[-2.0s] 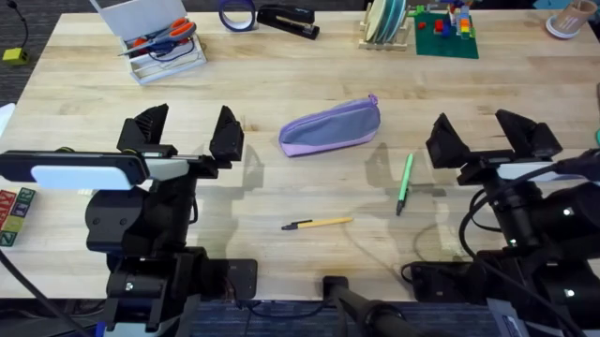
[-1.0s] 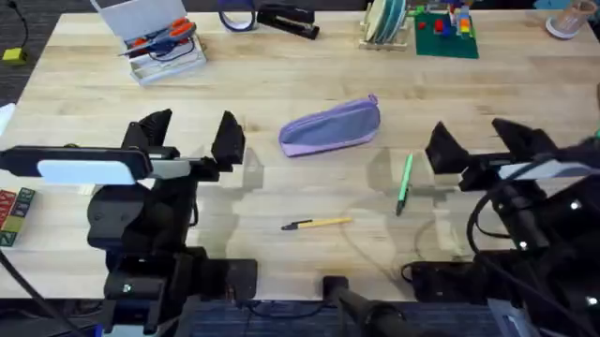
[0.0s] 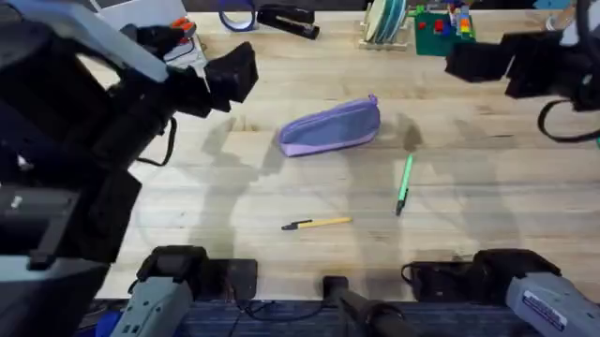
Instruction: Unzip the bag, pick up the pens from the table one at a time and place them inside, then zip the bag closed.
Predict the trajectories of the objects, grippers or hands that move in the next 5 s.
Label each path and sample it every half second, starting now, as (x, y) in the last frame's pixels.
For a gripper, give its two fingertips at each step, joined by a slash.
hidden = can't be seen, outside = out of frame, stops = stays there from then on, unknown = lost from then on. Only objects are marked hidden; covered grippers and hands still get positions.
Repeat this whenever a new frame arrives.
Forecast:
robot's left gripper: (183, 31)/(241, 42) (209, 40)/(262, 60) (247, 65)/(287, 109) (251, 73)/(287, 121) (245, 82)/(280, 122) (254, 101)/(281, 135) (266, 105)/(288, 134) (290, 113)/(307, 145) (295, 122)/(301, 133) (298, 127)/(298, 127) (298, 127)/(298, 127)
robot's right gripper: (454, 51)/(510, 48) (450, 51)/(504, 48) (451, 51)/(505, 48) (450, 51)/(505, 48) (451, 51)/(505, 48) (451, 51)/(505, 47) (451, 51)/(505, 47) (451, 51)/(505, 47) (451, 51)/(505, 48) (450, 51)/(504, 48) (451, 54)/(492, 76)

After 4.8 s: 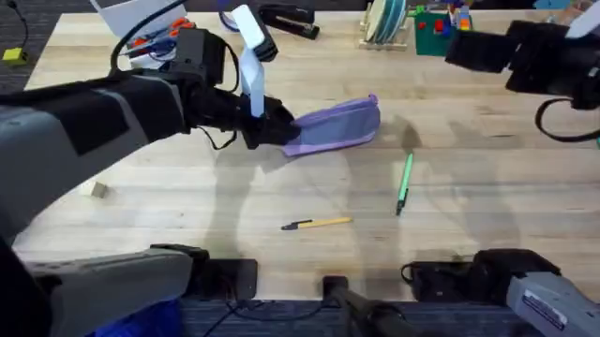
robot's right gripper: (452, 46)/(501, 53) (450, 69)/(481, 104) (443, 60)/(472, 95) (419, 33)/(454, 65) (405, 20)/(445, 46) (404, 22)/(445, 44) (404, 27)/(445, 48) (389, 36)/(430, 53) (370, 59)/(409, 73) (360, 68)/(398, 80) (351, 83)/(389, 93)

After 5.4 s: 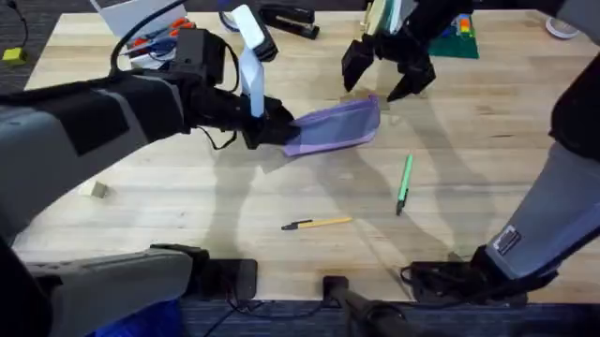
robot's right gripper: (350, 87)/(387, 97) (352, 88)/(384, 97) (363, 94)/(366, 94) (364, 94)/(364, 94) (366, 97)/(366, 97) (373, 79)/(373, 79) (375, 76)/(375, 76) (374, 76)/(375, 76) (348, 84)/(348, 84) (320, 89)/(320, 89) (296, 101)/(296, 101)

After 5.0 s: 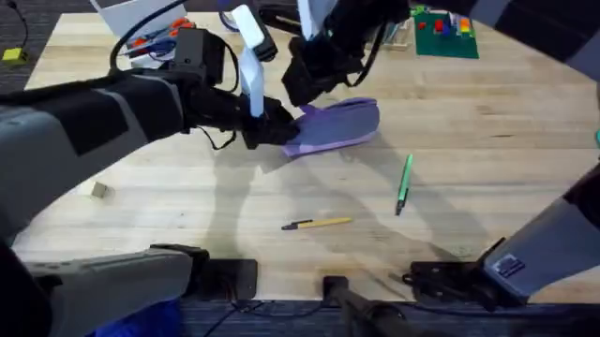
robot's left gripper: (298, 127)/(298, 127) (297, 127)/(297, 128) (296, 127)/(296, 127) (295, 127)/(295, 127) (295, 127)/(295, 127) (290, 113)/(306, 144) (289, 113)/(306, 145) (282, 85)/(303, 123) (267, 86)/(291, 127) stops
robot's right gripper: (296, 101)/(296, 101) (279, 104)/(279, 104) (271, 105)/(271, 105) (272, 106)/(315, 97) (276, 107)/(318, 98) (310, 73)/(358, 64) (329, 66)/(377, 59) (333, 70)/(378, 52) (344, 83)/(370, 41) (348, 76)/(355, 20) (355, 59)/(355, 57)

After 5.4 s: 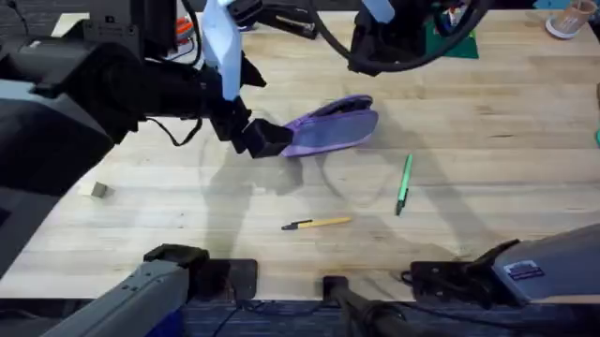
robot's right gripper: (348, 64)/(348, 64) (344, 79)/(344, 78) (341, 92)/(341, 92) (339, 106)/(339, 106) (337, 113)/(337, 113) (338, 133)/(334, 98) (338, 133)/(334, 98) (336, 133)/(336, 98) (356, 102)/(373, 61) (401, 79)/(444, 56) (424, 83)/(483, 91)

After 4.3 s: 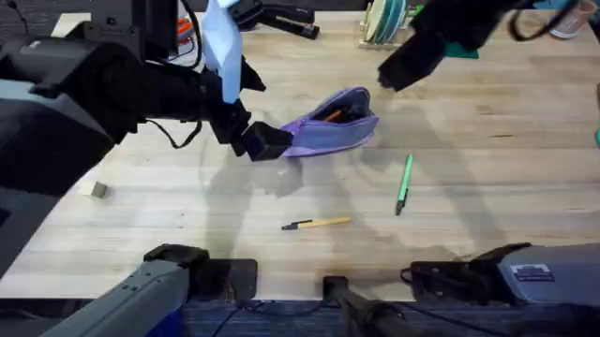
green pen: (405, 184) (405, 184) (405, 184) (405, 184) (405, 184) (404, 183) (399, 177) (393, 117) (378, 100) (355, 102) (341, 104)
robot's right gripper: (381, 77)/(415, 41) (426, 87)/(485, 86) (424, 83)/(483, 95) (387, 124)/(434, 135) (382, 158)/(424, 175) (394, 166)/(413, 175) (405, 171)/(405, 171) (408, 91)/(408, 91) (397, 86)/(397, 87) (371, 92)/(371, 93) (357, 107)/(357, 108)

